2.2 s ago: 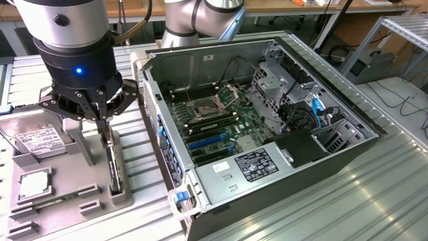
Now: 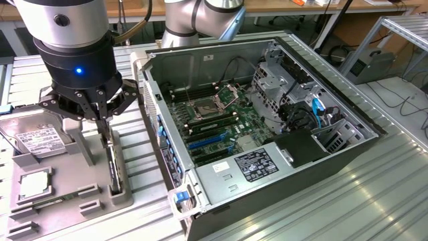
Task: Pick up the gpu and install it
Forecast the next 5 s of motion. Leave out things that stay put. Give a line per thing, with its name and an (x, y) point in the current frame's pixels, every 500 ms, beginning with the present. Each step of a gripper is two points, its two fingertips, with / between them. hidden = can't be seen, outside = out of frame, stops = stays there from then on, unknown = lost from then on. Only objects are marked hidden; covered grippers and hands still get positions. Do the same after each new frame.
gripper: (108, 127)/(101, 129) (105, 128)/(105, 128) (105, 128)/(105, 128) (105, 128)/(105, 128) (106, 128)/(104, 128) (112, 127)/(97, 129) (117, 126)/(92, 129) stops

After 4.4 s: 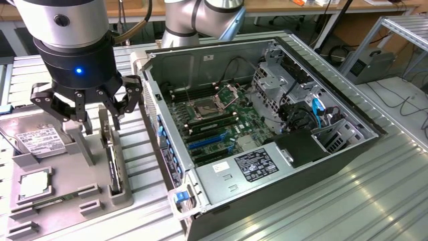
gripper: (117, 126)/(92, 129) (117, 128)/(93, 132) (119, 131)/(95, 135) (120, 134)/(96, 138) (120, 136)/(97, 140) (121, 140)/(99, 144) (123, 147)/(102, 151) (123, 147)/(102, 151) (122, 148)/(101, 152) (123, 152)/(102, 156) (124, 155)/(103, 159)

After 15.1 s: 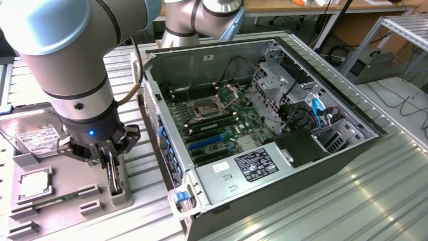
graphics card: (113, 165) (113, 165) (113, 165) (113, 165) (112, 163) (111, 160) (109, 157) (108, 154) (106, 150) (105, 146) (103, 140)
gripper: (118, 161)/(109, 163) (118, 161)/(109, 163) (118, 161)/(109, 163) (118, 161)/(109, 163) (118, 159)/(109, 161) (117, 156)/(107, 158) (115, 153)/(106, 155) (114, 148)/(104, 150) (112, 143)/(102, 145) (110, 139)/(100, 141) (108, 133)/(97, 135)

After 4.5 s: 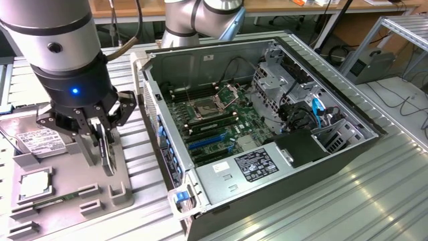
graphics card: (105, 146) (103, 140) (100, 134) (98, 127) (95, 118) (93, 114) (92, 111) (91, 108) (89, 104) (89, 103) (92, 102)
gripper: (110, 139)/(100, 141) (108, 133)/(97, 135) (106, 127)/(95, 129) (103, 119)/(91, 121) (100, 111)/(88, 113) (98, 103)/(85, 105) (95, 94)/(81, 97) stops

